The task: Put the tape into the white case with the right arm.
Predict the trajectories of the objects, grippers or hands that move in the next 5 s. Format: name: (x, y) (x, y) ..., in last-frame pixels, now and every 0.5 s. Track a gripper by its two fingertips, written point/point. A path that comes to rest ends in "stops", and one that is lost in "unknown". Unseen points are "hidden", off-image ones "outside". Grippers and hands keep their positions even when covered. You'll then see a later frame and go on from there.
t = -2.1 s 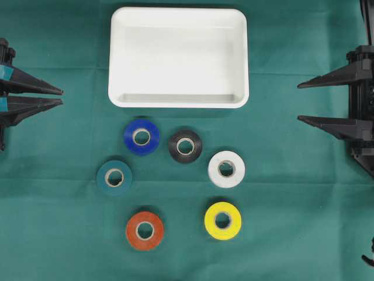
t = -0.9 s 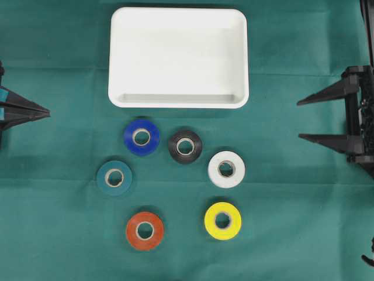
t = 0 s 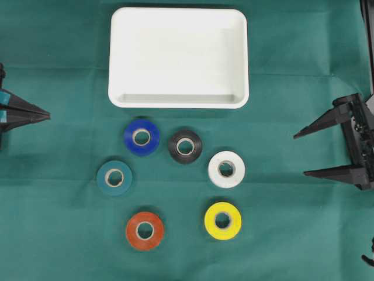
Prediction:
robot's right gripper: (310, 173)/(300, 139) (280, 181)/(271, 147) (218, 196)/(210, 163) (167, 208)/(159, 175) (142, 219)/(135, 186) (138, 222)/(131, 190) (147, 226)/(140, 196) (143, 228)/(137, 197) (141, 229)/(137, 199) (139, 218)/(138, 210) (139, 218)/(138, 214)

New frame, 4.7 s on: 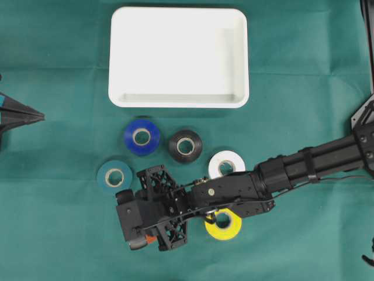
red tape roll: (142, 225) (136, 231) (130, 205) (126, 141) (135, 65) (140, 44) (143, 44) stops
robot's right gripper: (139, 216)/(139, 212) (133, 220)/(133, 216) (131, 204)/(131, 200) (126, 127)/(126, 122) (139, 47)/(140, 43) (145, 29)/(147, 25) (137, 46)/(148, 16) (153, 60)/(163, 30) (208, 79)/(216, 48) (260, 98)/(267, 66) (270, 128)/(271, 95)

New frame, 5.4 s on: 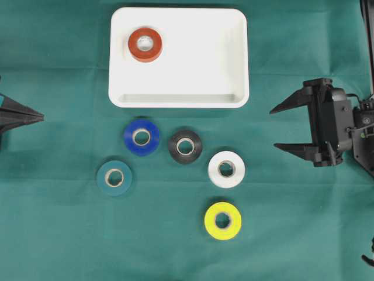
robot's right gripper: (278, 145)/(276, 112) (279, 145)/(276, 113) (271, 147)/(268, 114) (222, 148)/(219, 116) (185, 149)/(184, 118) (189, 146)/(188, 116) (188, 144)/(188, 114) (184, 147)/(184, 118) (184, 140)/(184, 126) (184, 136)/(184, 133) (186, 135)/(186, 132)

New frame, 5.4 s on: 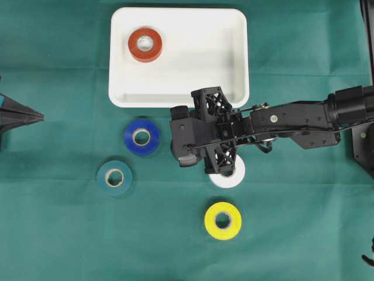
black tape roll: (188, 146) (184, 110) (179, 73) stops
robot's right gripper: (187, 136)/(187, 133) (181, 106)/(181, 102) (183, 61)/(184, 57) (184, 56)/(186, 50) (182, 67)/(189, 42) (222, 76)/(229, 51) (270, 90)/(277, 64) (295, 95)/(302, 69) (294, 135)/(294, 107) (294, 149)/(291, 121) (263, 157)/(258, 130)

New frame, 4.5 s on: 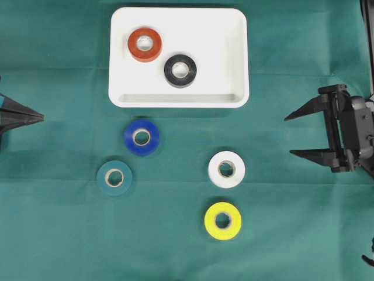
white tape roll: (226, 169) (226, 169) (226, 169) (226, 169) (224, 168) (222, 167) (220, 166) (220, 162) (217, 125) (217, 81) (216, 50)
robot's right gripper: (294, 149)/(291, 121) (263, 157)/(259, 130) (225, 164)/(220, 137) (228, 166)/(223, 139) (226, 164)/(222, 138) (223, 166)/(219, 141) (218, 156)/(217, 152) (219, 151)/(219, 147) (218, 131)/(218, 126) (224, 63)/(225, 59) (221, 32)/(223, 29)

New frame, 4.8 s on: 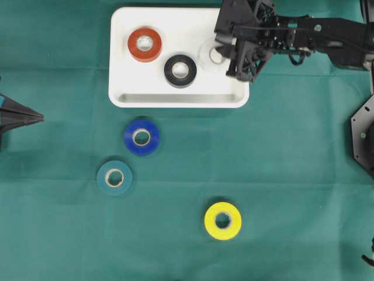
white tape roll: (216, 56) (216, 41) (215, 43) stops
robot's right gripper: (221, 43)/(222, 39) (222, 28)/(224, 25) (218, 41)/(232, 14) (239, 49)/(252, 23) (283, 67)/(297, 39) (303, 77)/(317, 50) (311, 82)/(324, 54) (303, 115)/(309, 85) (302, 127)/(304, 96) (276, 133)/(277, 101) (217, 139)/(216, 106)

